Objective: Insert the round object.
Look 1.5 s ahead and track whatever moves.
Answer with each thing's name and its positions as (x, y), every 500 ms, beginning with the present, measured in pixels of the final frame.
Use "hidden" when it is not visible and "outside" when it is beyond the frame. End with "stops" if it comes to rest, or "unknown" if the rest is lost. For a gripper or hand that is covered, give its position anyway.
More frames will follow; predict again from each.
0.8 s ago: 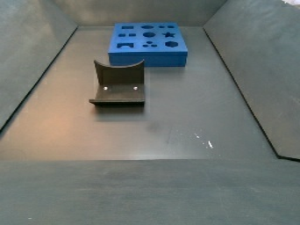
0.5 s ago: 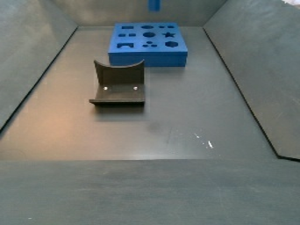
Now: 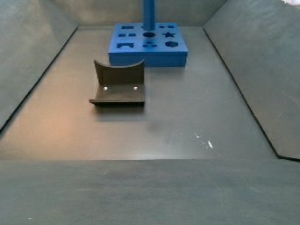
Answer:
blue round peg: (149, 14) (149, 18) (148, 19) (147, 20)

